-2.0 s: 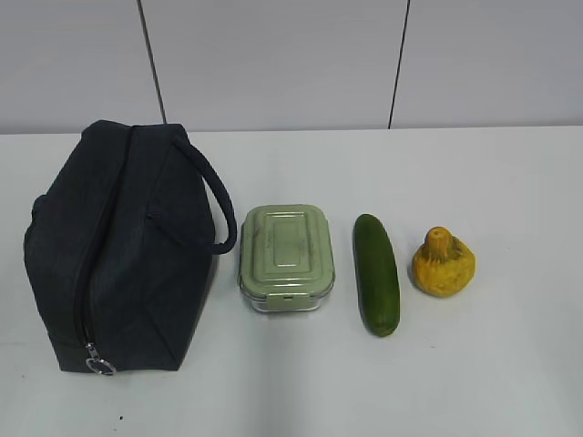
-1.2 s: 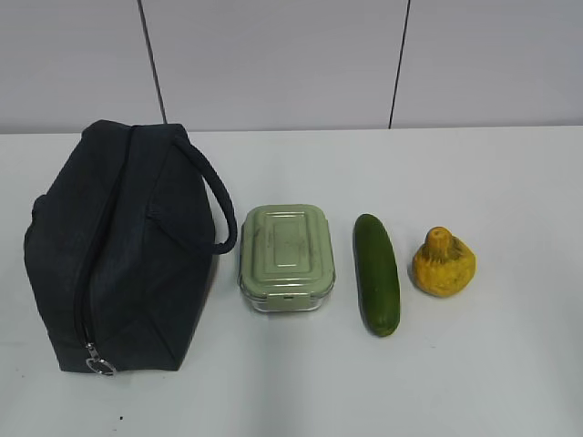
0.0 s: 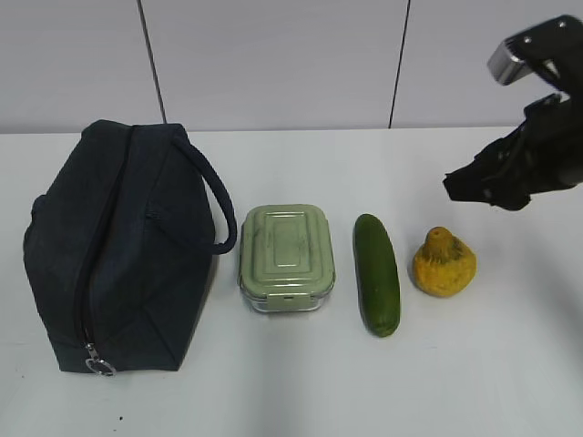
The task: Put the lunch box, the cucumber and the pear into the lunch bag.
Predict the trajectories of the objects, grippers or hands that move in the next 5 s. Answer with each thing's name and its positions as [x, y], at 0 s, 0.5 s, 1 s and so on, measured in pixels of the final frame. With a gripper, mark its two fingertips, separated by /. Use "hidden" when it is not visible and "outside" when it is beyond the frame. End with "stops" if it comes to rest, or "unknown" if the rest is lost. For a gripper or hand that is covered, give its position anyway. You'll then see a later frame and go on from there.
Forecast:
yellow pear: [444, 264] [444, 264] [444, 264] [445, 264] [448, 265] [445, 236] [441, 208] [427, 164] [342, 136] [254, 110] [209, 161]
robot's left gripper: outside outside outside outside outside outside outside outside [25, 219]/[46, 210] [73, 253]/[75, 252] [103, 224]/[103, 224]
robot's right gripper: [448, 191]/[475, 171] [417, 222]/[440, 205] [412, 234]/[434, 217] [416, 244]/[435, 227] [420, 243]/[429, 234] [419, 242]/[427, 234] [419, 193]/[429, 186] [406, 130]/[417, 124] [377, 53]/[388, 52] [246, 56]/[259, 53] [118, 46]/[134, 49]

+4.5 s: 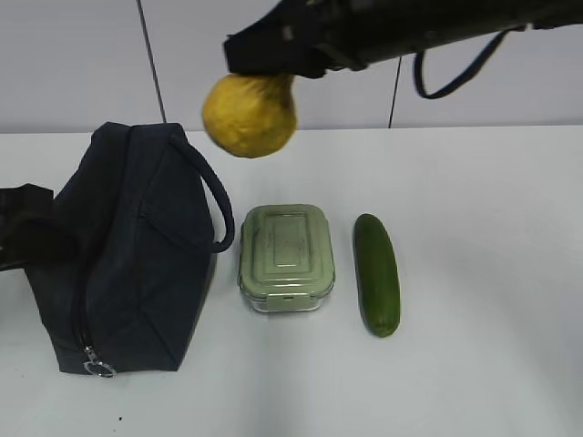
dark navy lunch bag: [126, 249] [134, 244] [143, 238] [148, 237] [155, 240] [162, 243] [162, 246] [162, 248] [162, 248] [162, 248] [167, 245]
green cucumber: [377, 274] [377, 274] [377, 274] [377, 274] [377, 274] [377, 274] [377, 274] [335, 229] [264, 153] [194, 77] [195, 134]
yellow pear: [251, 109] [207, 163] [164, 218] [136, 255] hidden hidden hidden hidden hidden hidden [184, 245]
robot's left gripper: [73, 253]/[75, 252] [104, 222]/[104, 221] [106, 213]/[107, 213] [107, 215]/[107, 214] [118, 206]/[118, 206] [141, 231]/[141, 231] [140, 240]/[140, 240] stops
robot's right gripper: [238, 56]/[251, 54] [118, 46]/[133, 49] [161, 134]/[174, 129] [155, 104]/[191, 98] [308, 91]/[343, 86] [351, 197]/[389, 191] [355, 259]/[397, 251] [361, 275]/[389, 270] [345, 187]/[370, 182] [195, 28]/[224, 42] [136, 149]/[165, 155]

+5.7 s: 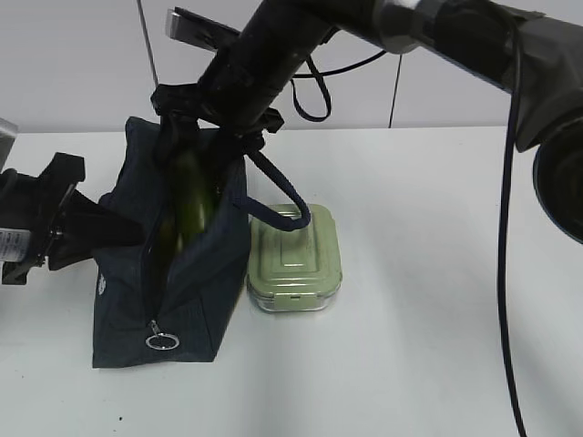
robot's right gripper: [162, 161]/[205, 164] [191, 81]/[238, 78] [325, 29]/[373, 12] [444, 150]/[492, 147] [412, 198]/[437, 216] [377, 221]/[395, 239] [339, 220]/[362, 235] [325, 240]/[346, 260] [309, 245]/[333, 260] [308, 248]/[324, 259] [316, 246]/[329, 257]

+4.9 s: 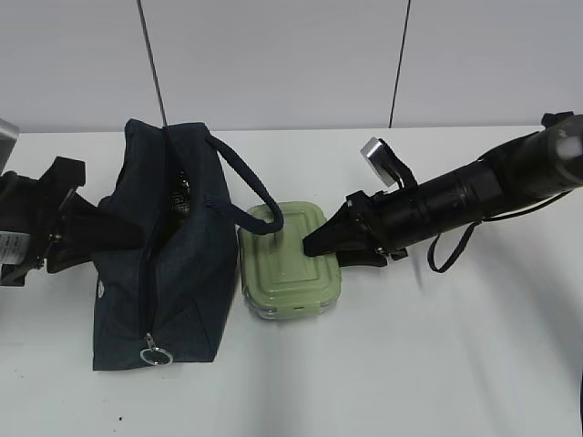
dark navy lunch bag: [165, 246] [165, 246] [165, 246] [165, 246] [166, 246] [172, 250] [182, 244] [177, 241] stops
green-lidded lunch box: [289, 260] [329, 234] [339, 173] [275, 81] [150, 100] [191, 167] [229, 218] [200, 228] [200, 230] [208, 229] [208, 229]
robot's left gripper: [141, 240]/[141, 240] [141, 240]/[141, 240] [141, 240]/[141, 240] [141, 241]/[141, 241] [142, 237]/[142, 237] [141, 232]/[141, 231] [146, 227]/[146, 226] [150, 221]/[150, 221] stops
robot's right gripper: [309, 248]/[322, 258] [357, 226]/[368, 239] [368, 163]/[378, 176] [295, 69]/[306, 87] [177, 82]/[195, 101] [211, 153]/[229, 165] [245, 206]/[267, 213] [185, 203]/[214, 205] [190, 155]/[227, 156] [263, 166]/[297, 155] [251, 212]/[272, 208]

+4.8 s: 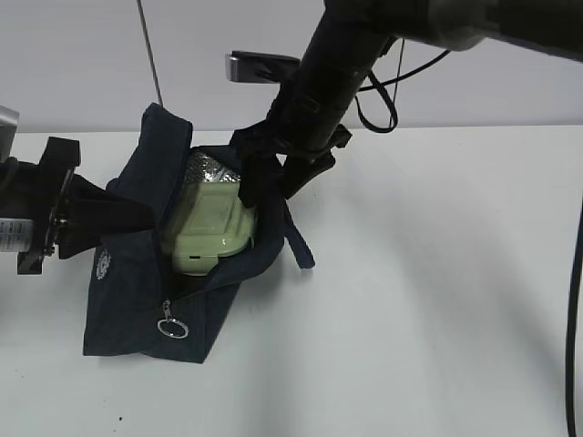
dark navy lunch bag: [179, 238] [182, 237] [232, 234] [281, 231] [301, 235] [302, 237] [303, 235] stops
green-lidded lunch box: [208, 229] [210, 229] [252, 226] [295, 223] [315, 227] [317, 229] [318, 230] [320, 231] stops
robot's left gripper: [151, 220]/[151, 220] [150, 220]/[150, 220] [206, 195]/[206, 195] [254, 187]/[254, 187] [264, 228]/[264, 228] [268, 227]/[268, 227] [271, 225]/[271, 225] [270, 228]/[277, 221] [241, 218]/[257, 204] [255, 257]/[276, 257] [259, 224]/[280, 217]
robot's right gripper: [248, 198]/[280, 191] [269, 210]/[269, 210] [332, 129]/[332, 129] [367, 140]/[367, 140] [367, 169]/[376, 163] [357, 162]/[392, 139] [416, 60]/[460, 37] [438, 239]/[472, 209] [388, 424]/[408, 369] outside/[421, 384] outside/[420, 383]

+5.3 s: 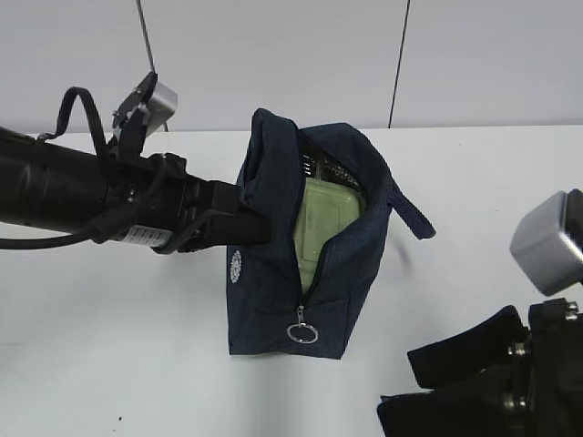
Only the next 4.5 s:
robot's left gripper: [266, 231]/[270, 230] [270, 232]/[270, 232] [270, 225]/[270, 225] [274, 227]/[275, 227] [276, 227]/[277, 227] [276, 228]/[277, 227] [277, 228]/[277, 228] [277, 228]/[277, 228] [276, 231]/[276, 231] [264, 235]/[284, 230]
robot's right gripper: [393, 429]/[415, 377] [366, 369]/[392, 327] [333, 423]/[347, 384] [314, 406]/[326, 369] [314, 390]/[325, 353] [295, 374]/[306, 337] [289, 366]/[295, 348] [292, 357]/[292, 357] [292, 336]/[292, 336] [302, 297]/[302, 297]

